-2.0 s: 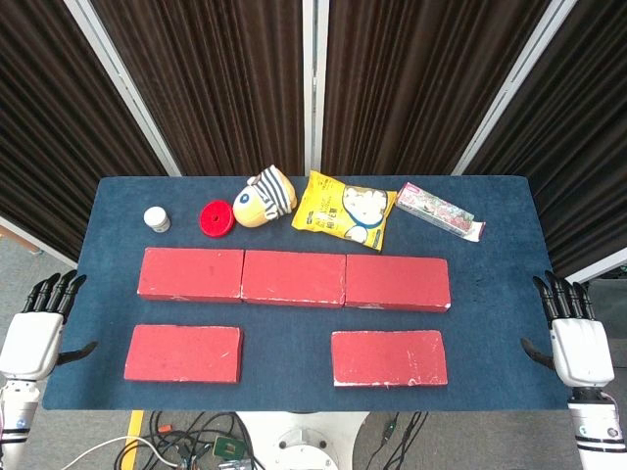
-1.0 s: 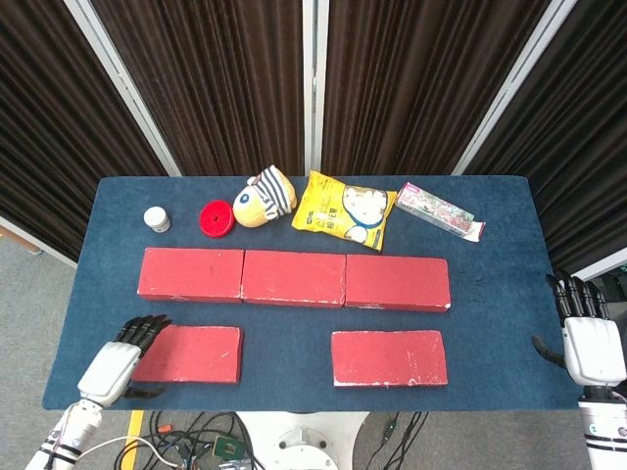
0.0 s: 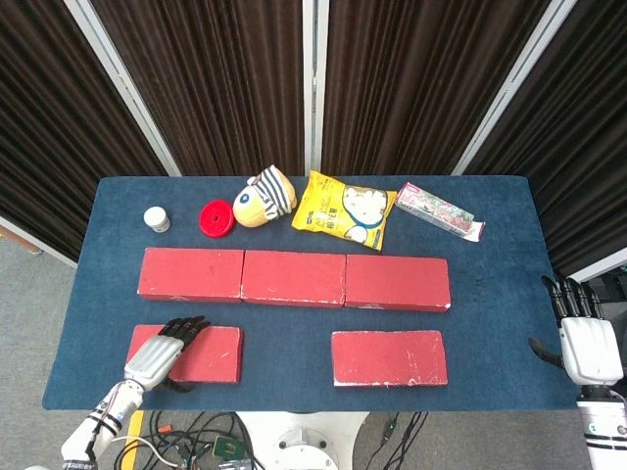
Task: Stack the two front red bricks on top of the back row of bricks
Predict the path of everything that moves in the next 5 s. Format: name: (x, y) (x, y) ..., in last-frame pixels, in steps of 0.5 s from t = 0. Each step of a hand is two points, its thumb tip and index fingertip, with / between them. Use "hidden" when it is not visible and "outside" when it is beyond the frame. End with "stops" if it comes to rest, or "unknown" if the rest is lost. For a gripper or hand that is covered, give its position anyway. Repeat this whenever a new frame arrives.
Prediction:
red brick: (184, 353) (184, 353) (184, 354) (187, 342) (212, 292) (227, 281) (232, 276) (233, 272) stops
left robot hand: (194, 388)/(211, 322) (187, 386)/(207, 323) (186, 386)/(208, 322) (189, 374)/(209, 308) (214, 321)/(233, 258) (231, 310)/(248, 250) (236, 304)/(253, 244) (237, 299)/(254, 240) stops

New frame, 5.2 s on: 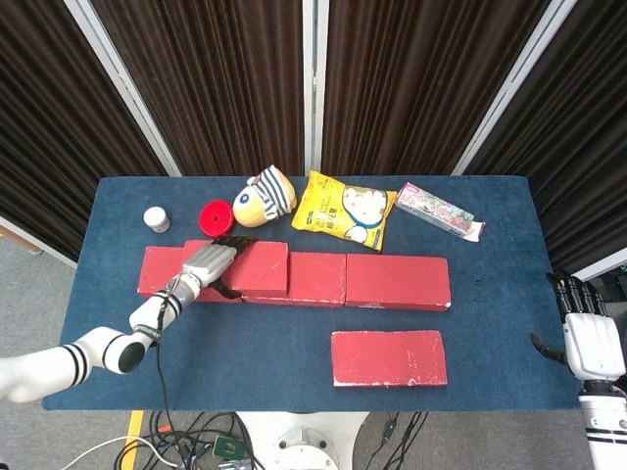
red brick with chipped paint: (388, 358) (388, 358) (388, 358) (388, 358) (388, 358) (388, 358) (388, 358) (388, 358) (388, 358) (386, 356) (386, 344)
left robot hand: (241, 295)/(258, 239) (242, 295)/(260, 240) (243, 297)/(262, 242) (242, 293)/(261, 237) (210, 297)/(222, 236) (141, 319)/(142, 254) (117, 339)/(113, 274) (114, 345)/(108, 281) stops
right robot hand: (531, 334)/(548, 273) (533, 334)/(551, 273) (534, 335)/(552, 274) (536, 335)/(555, 274) (521, 342)/(533, 277) (476, 363)/(468, 293) (429, 385)/(406, 320) (411, 389)/(385, 327) (403, 390)/(375, 329) (398, 387)/(370, 324) (394, 375)/(372, 310)

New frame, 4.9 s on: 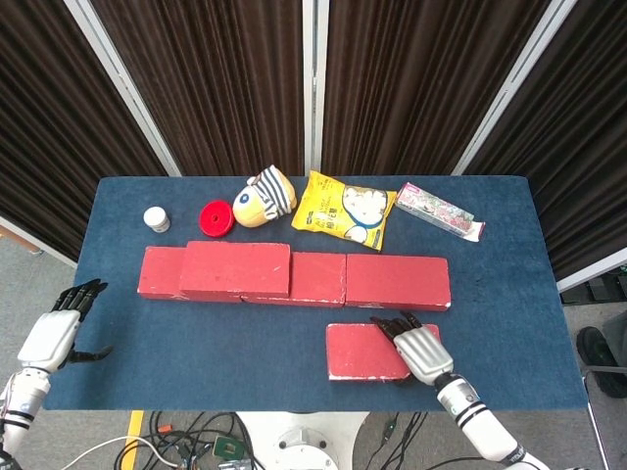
red brick with chipped paint: (384, 352) (382, 296) (370, 266) (357, 267) (351, 270) (349, 272) (347, 273) (344, 273) stops
right robot hand: (394, 381)/(370, 318) (390, 326)/(367, 260) (377, 296)/(356, 232) (364, 296)/(347, 236) (358, 298)/(342, 239) (356, 299)/(338, 240) (354, 300)/(334, 241) (351, 301)/(331, 241) stops

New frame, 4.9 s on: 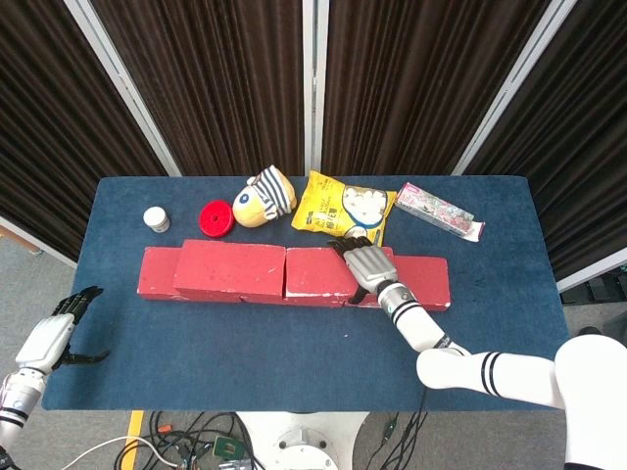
left robot hand: (110, 352)/(103, 289) (110, 352)/(103, 289) (110, 352)/(104, 290) (110, 353)/(104, 291) (111, 337)/(103, 274) (121, 294)/(112, 234) (137, 279)/(131, 222) (150, 275)/(143, 219) (156, 277)/(150, 221) (168, 277)/(164, 221) (173, 277)/(168, 219)
right robot hand: (348, 302)/(327, 243) (346, 302)/(325, 242) (345, 301)/(324, 241) (342, 301)/(322, 241) (351, 299)/(334, 236) (398, 279)/(386, 213) (411, 279)/(404, 218) (403, 280)/(396, 221) (394, 281)/(383, 223) stops

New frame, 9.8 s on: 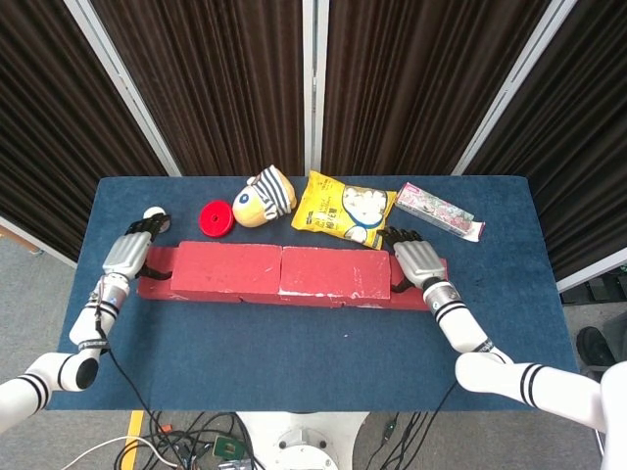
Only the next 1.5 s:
left robot hand: (172, 274)/(170, 215) (170, 272)/(165, 214) (132, 297)/(120, 234) (102, 316)/(85, 250)
right robot hand: (391, 288)/(377, 231) (392, 287)/(380, 229) (436, 295)/(429, 231) (471, 302)/(467, 232)

